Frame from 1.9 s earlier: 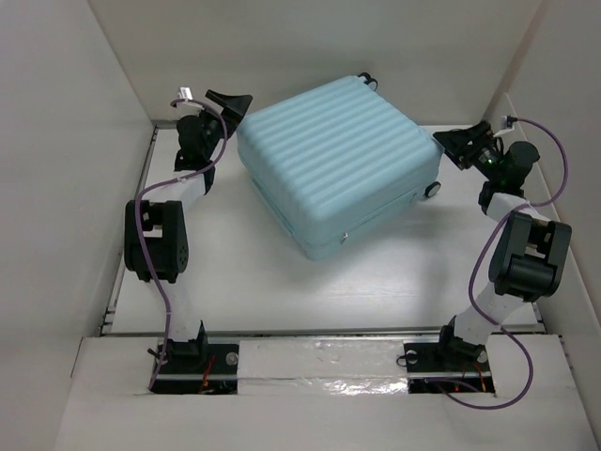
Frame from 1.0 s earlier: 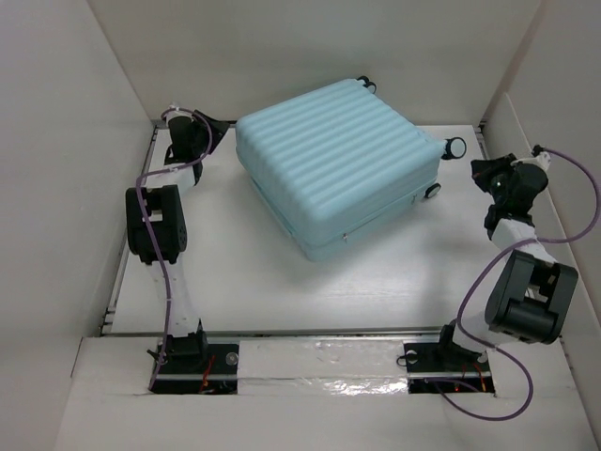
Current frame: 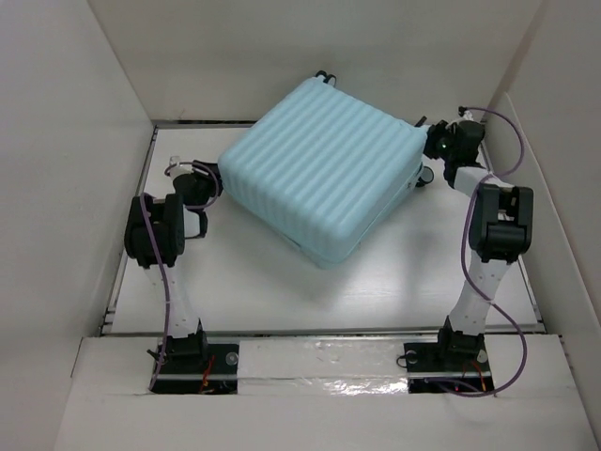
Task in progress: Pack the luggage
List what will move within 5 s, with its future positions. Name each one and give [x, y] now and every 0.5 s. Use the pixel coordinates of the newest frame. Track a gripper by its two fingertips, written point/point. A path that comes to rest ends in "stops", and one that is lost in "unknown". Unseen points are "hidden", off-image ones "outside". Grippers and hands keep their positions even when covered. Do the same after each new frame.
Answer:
light blue hard-shell suitcase: [322, 171] [314, 188] [316, 201] [316, 203] [319, 202] [325, 201] [334, 195] [336, 193] stops
robot's left gripper: [228, 172]/[231, 164] [221, 186]/[224, 177] [234, 147]/[236, 138] [181, 124]/[186, 108] [199, 197]/[200, 196] [215, 217]/[226, 205] [230, 186]/[240, 173] [224, 175]/[237, 163] [241, 232]/[245, 230] [257, 243]/[271, 237] [269, 231]/[273, 229]
robot's right gripper: [408, 137]/[408, 137] [384, 138]/[396, 147] [418, 132]/[434, 146] [450, 131]/[451, 132] [403, 150]/[420, 149] [379, 202]/[402, 187] [398, 215]/[399, 215] [409, 211]/[419, 210] [375, 253]/[377, 252] [382, 254]/[384, 254] [400, 240]/[400, 240]

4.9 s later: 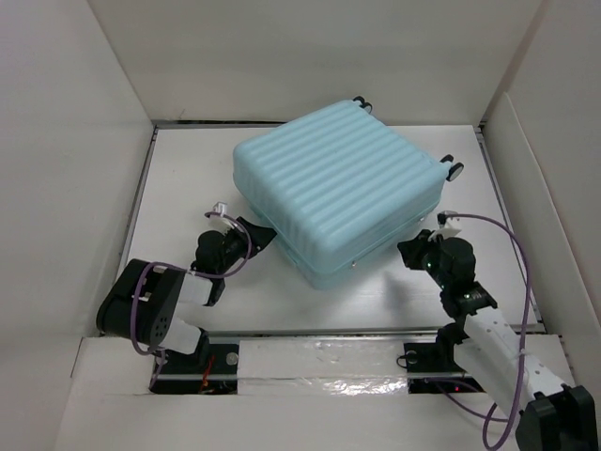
light blue hard-shell suitcase: [339, 191] [337, 187] [318, 184] [308, 182] stops
robot's left gripper: [268, 233]/[274, 230] [267, 227]/[270, 224] [265, 240]/[269, 238] [270, 248]/[275, 245] [281, 247]/[281, 247] [298, 258]/[299, 258] [306, 259]/[307, 259] [309, 259]/[310, 259] [312, 257]/[313, 257] [325, 254]/[326, 254] [309, 244]/[321, 247]
robot's right gripper: [398, 243]/[399, 243] [399, 231]/[399, 231] [392, 201]/[392, 201] [379, 201]/[386, 201] [375, 234]/[377, 233] [364, 242]/[371, 235] [361, 246]/[369, 238] [360, 243]/[364, 239] [359, 243]/[359, 243] [345, 276]/[345, 276] [327, 268]/[327, 268]

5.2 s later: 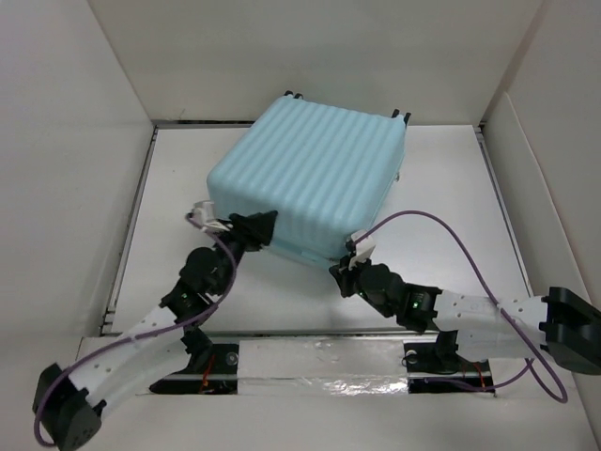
light blue hard-shell suitcase: [308, 181] [308, 181] [319, 178] [363, 192] [370, 207] [396, 219] [395, 217] [395, 216] [393, 201] [393, 189] [393, 189]
robot's left gripper: [262, 213]/[273, 211] [185, 187]/[190, 177] [211, 185]/[214, 176] [263, 222]/[269, 217] [259, 235]/[270, 228] [271, 174]/[289, 161] [302, 156]/[317, 141] [304, 142]/[307, 134] [236, 126]/[236, 126] [271, 148]/[283, 136] [300, 137]/[312, 124]
robot's right gripper: [329, 269]/[329, 269] [329, 267]/[329, 267] [316, 259]/[316, 259] [282, 255]/[282, 255] [286, 282]/[286, 282] [337, 317]/[337, 317] [332, 315]/[332, 315] [332, 313]/[332, 313] [344, 276]/[344, 276] [360, 272]/[360, 272] [351, 288]/[357, 277]

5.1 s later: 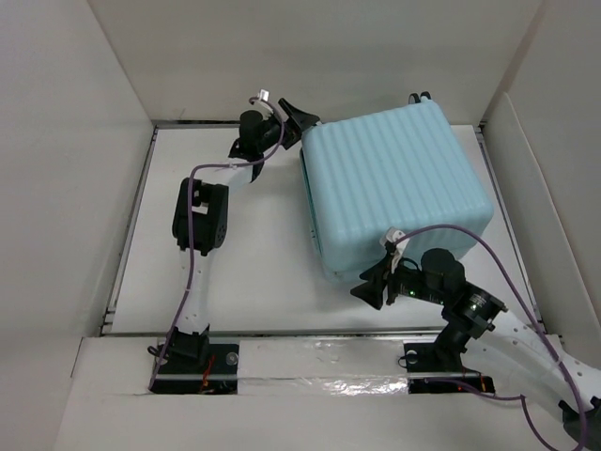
light blue hard-shell suitcase: [393, 189] [394, 190] [395, 191] [395, 190] [393, 189] [391, 188] [347, 188] stops
robot's left gripper: [306, 132]/[318, 119] [313, 126]/[321, 112] [302, 116]/[302, 116] [282, 104]/[289, 96] [282, 169]/[289, 160] [291, 192]/[297, 188] [278, 219]/[281, 217] [272, 227]/[289, 220] [205, 171]/[220, 152] [242, 173]/[249, 154] [250, 163]/[251, 144]
robot's right gripper: [349, 290]/[358, 276] [349, 291]/[361, 271] [354, 283]/[370, 264] [391, 240]/[415, 235] [479, 138]/[505, 148] [444, 141]/[467, 146] [376, 128]/[398, 121] [380, 91]/[405, 87] [386, 123]/[386, 123] [344, 221]/[361, 196] [334, 244]/[349, 214]

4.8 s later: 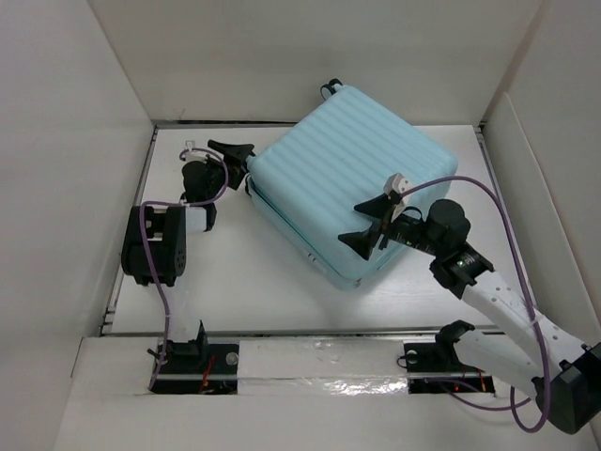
robot's left gripper: [246, 165]/[251, 146] [253, 159]/[252, 140] [250, 144]/[248, 125] [245, 135]/[245, 118] [241, 124]/[242, 109] [240, 142]/[241, 127] [243, 137]/[244, 122] [245, 138]/[245, 124] [223, 143]/[230, 124] [245, 187]/[245, 187] [299, 245]/[299, 245]
robot's right gripper: [337, 236]/[353, 208] [332, 249]/[348, 219] [341, 251]/[358, 221] [350, 253]/[370, 224] [359, 253]/[374, 231] [374, 256]/[374, 256] [372, 269]/[374, 267] [364, 283]/[371, 276] [354, 295]/[368, 283] [353, 284]/[363, 277] [355, 281]/[358, 279]

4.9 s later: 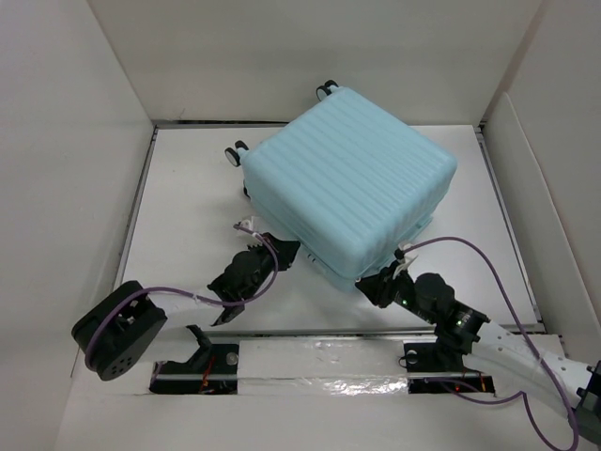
light blue hard-shell suitcase: [348, 186] [348, 186] [348, 185] [350, 181] [356, 175] [360, 173] [360, 173] [360, 173] [360, 173] [359, 173] [346, 176]
robot's left gripper: [296, 241]/[296, 241] [304, 244]/[304, 244] [320, 260]/[320, 260] [341, 271]/[341, 271] [379, 259]/[379, 259] [328, 250]/[338, 253] [232, 203]/[251, 193] [241, 178]/[258, 163] [250, 159]/[264, 142] [252, 156]/[255, 147] [238, 175]/[242, 168]
robot's right gripper: [355, 281]/[359, 278] [352, 283]/[359, 278] [354, 282]/[356, 281] [352, 285]/[352, 285] [360, 284]/[360, 284] [365, 277]/[365, 277] [373, 275]/[389, 273] [375, 267]/[397, 267] [374, 268]/[395, 267] [379, 267]/[397, 267] [386, 255]/[410, 254]

